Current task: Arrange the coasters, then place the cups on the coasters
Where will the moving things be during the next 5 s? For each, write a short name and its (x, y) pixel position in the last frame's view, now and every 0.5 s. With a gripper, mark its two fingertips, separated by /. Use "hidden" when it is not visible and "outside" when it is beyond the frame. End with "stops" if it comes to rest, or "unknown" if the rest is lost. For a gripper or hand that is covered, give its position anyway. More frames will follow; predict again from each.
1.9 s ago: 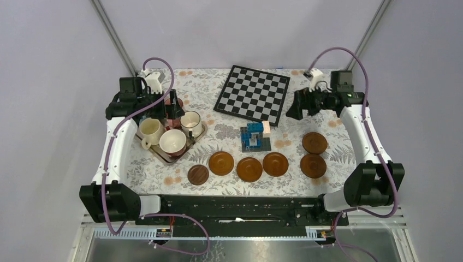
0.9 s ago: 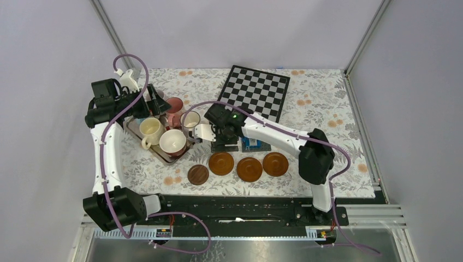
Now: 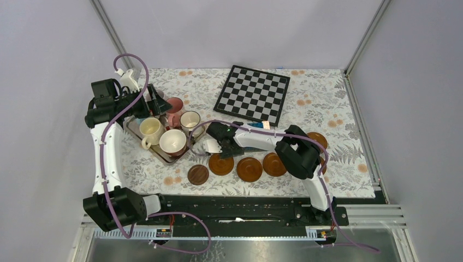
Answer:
blue brick model on grey baseplate: (255, 138) (265, 140) (280, 138) (290, 138) (294, 137) (295, 135) (297, 129) (306, 119) (313, 102) stops
round brown coaster: (315, 143) (315, 143) (315, 143) (319, 144) hidden hidden (323, 145) stops
robot's left gripper: (156, 109)/(172, 106) (156, 109)/(172, 106) (157, 109)/(172, 106) (157, 108)/(173, 106) (158, 108)/(173, 106) (158, 108)/(173, 106) (158, 108)/(173, 106) (158, 109)/(173, 106) (158, 109)/(173, 106) (160, 110)/(174, 109) (194, 119)/(208, 129)
robot's right gripper: (241, 151)/(238, 139) (250, 145)/(248, 134) (264, 137)/(262, 127) (277, 131)/(275, 120) (270, 140)/(267, 130) (283, 155)/(280, 148) (291, 148)/(290, 142) (300, 137)/(299, 131) (303, 119)/(304, 113) (300, 111)/(301, 103) (297, 120)/(304, 103)

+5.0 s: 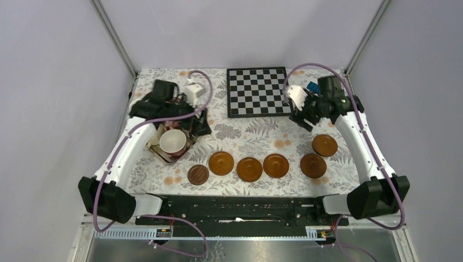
round brown coaster: (276, 165) (276, 165) (276, 165) (276, 165) (273, 158) (270, 148) (269, 147) (269, 147) (267, 146) (256, 143) (244, 139)
round brown coaster: (313, 166) (313, 166) (313, 166) (313, 166) (310, 161) (306, 155) (303, 147) (302, 146) (302, 146) (294, 144) (288, 141)
robot's left gripper: (198, 120)/(211, 131) (241, 142)/(250, 155) (264, 143)/(273, 156) (270, 152)/(276, 166) (267, 146)/(272, 154) (263, 136)/(268, 142) (262, 134)/(270, 141) (258, 133)/(268, 142) (260, 137)/(268, 146) (247, 133)/(253, 139) (234, 130)/(241, 135)
robot's right gripper: (299, 125)/(306, 109) (322, 158)/(329, 149) (318, 166)/(326, 157) (316, 170)/(325, 161) (311, 164)/(318, 157) (307, 152)/(313, 146) (303, 143)/(311, 137) (308, 141)/(317, 134) (303, 148)/(309, 143) (285, 140)/(291, 134) (277, 138)/(282, 133)

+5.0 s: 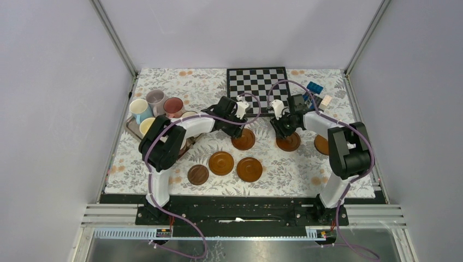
round brown coaster: (288, 140) (276, 134) (275, 134) (275, 134) (275, 134) (273, 135) (269, 136) (264, 137) stops
round brown coaster: (326, 144) (326, 144) (326, 144) (326, 144) (326, 144) (324, 143) (313, 139) (302, 134) (293, 135) stops
robot's left gripper: (233, 130)/(241, 135) (227, 128)/(234, 133) (225, 125)/(236, 131) (250, 122)/(260, 132) (264, 123)/(275, 134) (261, 127)/(270, 136) (254, 128)/(263, 138) (251, 126)/(260, 135) (251, 128)/(260, 135) (247, 114)/(257, 125) (211, 137)/(221, 150)
robot's right gripper: (277, 137)/(282, 133) (263, 134)/(267, 129) (263, 133)/(269, 127) (302, 138)/(310, 133) (322, 146)/(331, 142) (320, 148)/(327, 145) (309, 147)/(315, 143) (294, 141)/(300, 136) (284, 138)/(289, 135) (282, 137)/(289, 133) (275, 146)/(283, 138)

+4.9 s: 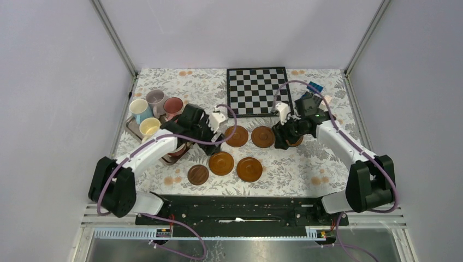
round brown coaster: (221, 163) (221, 163) (221, 163) (221, 163) (221, 163) (227, 164) (242, 164) (257, 164) (261, 165) stops
round brown coaster: (249, 169) (249, 169) (249, 169) (254, 170) (274, 169) (286, 168) (291, 167) (296, 166) stops
robot's left gripper: (211, 137)/(220, 151) (209, 138)/(219, 152) (209, 140)/(218, 154) (210, 143)/(217, 157) (213, 149)/(219, 164) (224, 154)/(228, 165) (249, 155)/(251, 164) (262, 153)/(264, 162) (265, 154)/(267, 163) (266, 154)/(268, 165) (256, 146)/(259, 160)
robot's right gripper: (275, 147)/(283, 139) (256, 160)/(262, 150) (250, 168)/(257, 156) (256, 167)/(260, 158) (281, 166)/(286, 158) (292, 165)/(298, 157) (299, 164)/(306, 157) (300, 164)/(307, 157) (298, 165)/(305, 156) (297, 167)/(305, 158) (295, 159)/(304, 150)

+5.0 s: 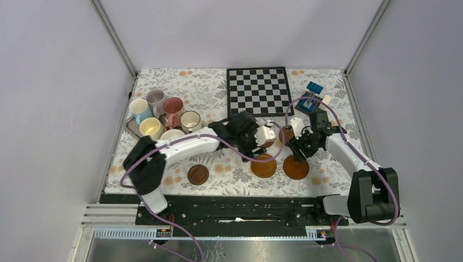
small dark wooden coaster: (198, 174) (198, 174) (198, 174) (201, 174) (216, 169) (228, 166) (231, 165) stops
robot's left gripper: (252, 145)/(256, 158) (196, 153)/(202, 167) (194, 160)/(196, 170) (204, 162)/(205, 167) (222, 160)/(223, 165) (236, 156)/(237, 161) (241, 156)/(243, 160) (240, 158)/(241, 163) (236, 156)/(239, 167) (211, 109)/(226, 122) (208, 118)/(224, 129)
robot's right gripper: (295, 159)/(304, 150) (288, 158)/(300, 148) (282, 152)/(295, 143) (284, 144)/(298, 136) (290, 134)/(305, 128) (291, 134)/(305, 128) (290, 134)/(305, 128) stops

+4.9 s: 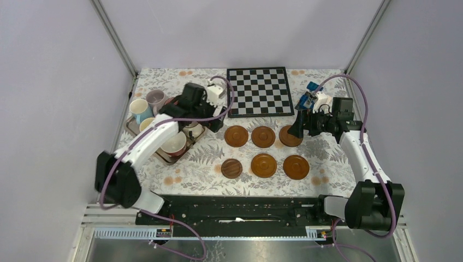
robot's left gripper: (206, 114)/(223, 125) (223, 123)/(236, 133) (223, 129)/(235, 137) (223, 129)/(234, 136) (223, 129)/(233, 136) (222, 129)/(232, 136) (222, 129)/(232, 137) (221, 116)/(237, 127) (175, 95)/(196, 101) (128, 116)/(144, 114) (133, 119)/(144, 118)

